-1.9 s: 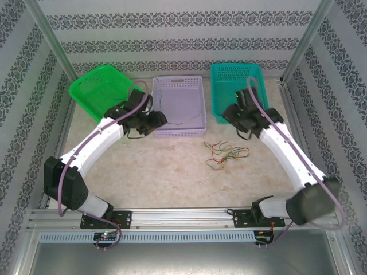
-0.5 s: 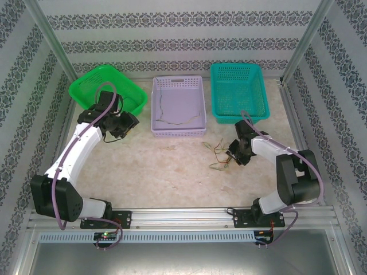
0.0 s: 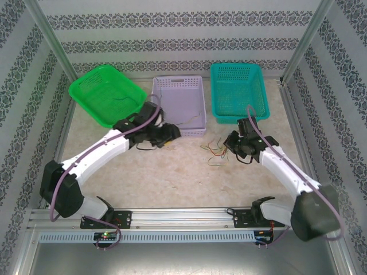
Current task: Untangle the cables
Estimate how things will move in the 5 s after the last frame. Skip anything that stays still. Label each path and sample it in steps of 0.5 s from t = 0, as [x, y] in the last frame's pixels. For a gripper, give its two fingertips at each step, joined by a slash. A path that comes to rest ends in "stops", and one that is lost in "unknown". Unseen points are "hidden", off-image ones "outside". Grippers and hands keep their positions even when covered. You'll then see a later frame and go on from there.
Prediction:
red cable: [221, 149] [217, 147] [209, 155] [194, 163] [188, 164] stops
yellow-green cable: [216, 147] [218, 146] [216, 148] [214, 149] [216, 147] [215, 146] [210, 140] [202, 142] [199, 144] [196, 137] [190, 120]
yellow-green cable: [220, 156] [216, 155] [208, 163] [194, 172] [190, 173] stops
small knotted yellow-green cable: [224, 151] [222, 148] [215, 156] [202, 167] [198, 167] stops
robot's left gripper: [172, 140]/[179, 136] [197, 149]/[205, 145] [200, 150]/[200, 150] [175, 158]/[175, 158] [166, 154]/[174, 154] [168, 147]/[178, 146] [185, 141]/[196, 137] [192, 136]/[201, 130] [195, 136]/[200, 132] [190, 121]/[190, 121] [145, 87]/[145, 87]
robot's right gripper: [228, 144]/[228, 144] [224, 143]/[224, 143] [220, 153]/[220, 153] [217, 152]/[224, 159] [229, 144]/[232, 149] [226, 142]/[227, 143] [225, 132]/[225, 132] [214, 134]/[214, 134] [210, 136]/[211, 136] [212, 138]/[212, 138] [234, 145]/[234, 145]

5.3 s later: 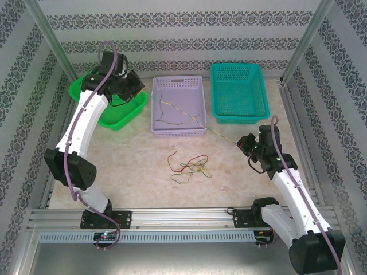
red cable: [186, 163] [186, 163] [186, 163] [186, 163] [186, 163] [186, 163] [186, 161] [186, 156] [186, 150] [184, 143] [184, 135]
yellow-green cable: [189, 117] [190, 119] [186, 110] [181, 104] [176, 106] stops
yellow-green cable: [190, 173] [190, 173] [190, 173] [190, 173] [190, 173] [190, 173] [193, 172] [202, 170] [210, 167] [216, 165] [219, 164]
small knotted yellow-green cable: [198, 167] [198, 167] [198, 167] [198, 167] [198, 167] [198, 167] [202, 166] [211, 164] [221, 161] [226, 160] [228, 160]
robot's left gripper: [141, 88]/[141, 87] [136, 89]/[136, 89] [152, 71]/[152, 71] [166, 80]/[166, 80] [160, 87]/[172, 81] [151, 89]/[162, 82] [161, 165]/[172, 162] [169, 164]/[173, 162] [159, 151]/[159, 151] [141, 136]/[141, 136] [160, 127]/[160, 127]
robot's right gripper: [240, 142]/[241, 142] [238, 140]/[238, 140] [215, 124]/[215, 124] [197, 116]/[197, 116] [195, 112]/[204, 115] [215, 120]/[224, 124] [207, 167]/[216, 171] [201, 168]/[209, 172] [219, 165]/[219, 165] [234, 166]/[234, 166] [229, 140]/[237, 144]

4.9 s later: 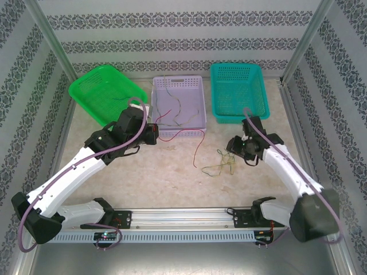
red cable: [181, 135] [198, 132] [208, 133] [224, 119] [239, 96] [235, 98] [232, 100] stops
yellow-green cable: [219, 164] [219, 164] [219, 164] [219, 164] [219, 164] [219, 164] [219, 164] [219, 164] [216, 161] [207, 158] [202, 158]
small knotted yellow-green cable: [228, 160] [228, 160] [228, 160] [228, 160] [228, 160] [228, 160] [228, 160] [228, 160] [226, 158] [217, 157] [211, 159]
robot's left gripper: [156, 129]/[156, 129] [180, 118]/[180, 118] [192, 114]/[192, 114] [188, 104]/[202, 106] [169, 106]/[185, 106] [169, 116]/[183, 114] [185, 152]/[193, 152] [191, 155]/[198, 155] [191, 154]/[200, 154] [190, 144]/[201, 139] [193, 149]/[201, 145]
robot's right gripper: [230, 149]/[238, 153] [205, 112]/[211, 120] [198, 99]/[200, 106] [216, 85]/[216, 85] [240, 51]/[240, 51] [232, 66]/[241, 79] [234, 113]/[242, 119] [234, 155]/[241, 160] [235, 151]/[235, 151] [218, 136]/[218, 136] [214, 135]/[214, 135]

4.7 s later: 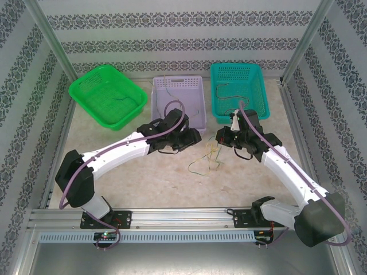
yellow-green cable: [204, 159] [200, 157] [199, 156] [198, 156] [190, 151] [180, 148] [180, 150] [179, 149] [182, 152] [193, 137] [201, 112]
small knotted yellow-green cable: [213, 159] [210, 159] [208, 157] [207, 156] [217, 153] [215, 156] [214, 157] [214, 144] [195, 151] [195, 143] [199, 123]
robot's left gripper: [191, 143]/[199, 139] [194, 149]/[203, 145] [189, 154]/[198, 152] [188, 162]/[193, 161] [165, 147]/[165, 147] [127, 146]/[127, 146] [125, 152]/[125, 152] [124, 159]/[125, 152] [134, 133]/[138, 125] [164, 126]/[171, 119] [170, 129]/[178, 119]
robot's right gripper: [217, 136]/[217, 136] [214, 135]/[214, 135] [214, 135]/[214, 135] [214, 135]/[214, 135] [224, 137]/[224, 138] [226, 140]/[226, 140] [231, 144]/[231, 144] [232, 131]/[233, 131] [224, 119]/[224, 119] [232, 87]/[232, 87] [245, 68]/[245, 68]

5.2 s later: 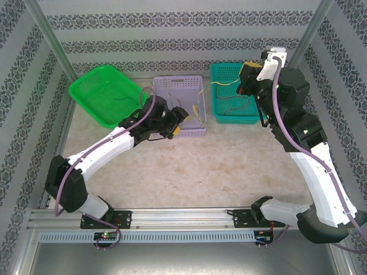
yellow-green cable: [204, 103] [201, 111] [199, 123] [203, 150] [208, 166] [210, 170] [209, 167] [209, 167] [208, 166] [207, 166] [209, 160]
small knotted yellow-green cable: [198, 116] [187, 144] [180, 148] [182, 163] [187, 173] [187, 175] [182, 167] [182, 164] [181, 165] [168, 164] [129, 154]
robot's left gripper: [179, 128]/[187, 117] [175, 127]/[184, 116] [165, 143]/[173, 136] [177, 163]/[190, 158] [181, 163]/[193, 159] [181, 166]/[193, 168] [153, 150]/[153, 150] [141, 147]/[151, 144] [170, 161]/[181, 156] [167, 151]/[167, 151] [124, 145]/[124, 145]
robot's right gripper: [246, 65]/[246, 65] [241, 68]/[241, 68] [239, 73]/[239, 73] [236, 99]/[236, 99] [243, 117]/[243, 117] [244, 116]/[245, 116] [246, 117]/[246, 117] [245, 115]/[245, 115] [245, 114]/[245, 114] [245, 115]/[245, 115] [247, 112]/[247, 112]

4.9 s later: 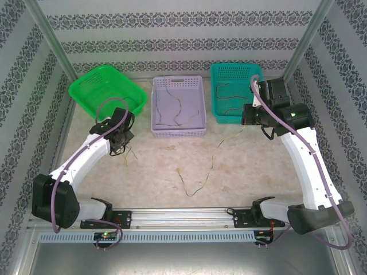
yellow-green cable: [209, 166] [206, 140] [204, 113] [204, 109] [192, 114] [182, 119] [183, 120] [185, 117] [188, 115] [185, 116] [183, 117]
small knotted yellow-green cable: [129, 153] [131, 159] [133, 164] stops
robot's left gripper: [122, 140]/[122, 140] [132, 155]/[142, 146] [155, 151]/[167, 131] [168, 135]/[169, 130] [168, 98]/[168, 98] [164, 112]/[164, 112] [164, 117]/[164, 117] [157, 115]/[158, 115] [156, 106]/[156, 106] stops
robot's right gripper: [247, 114]/[248, 114] [249, 95]/[249, 95] [254, 80]/[254, 81] [246, 89]/[247, 89] [220, 109]/[221, 109] [197, 98]/[197, 98] [187, 99]/[195, 100] [196, 87]/[209, 89] [217, 88]/[231, 91] [200, 106]/[206, 109] [200, 112]/[210, 116]

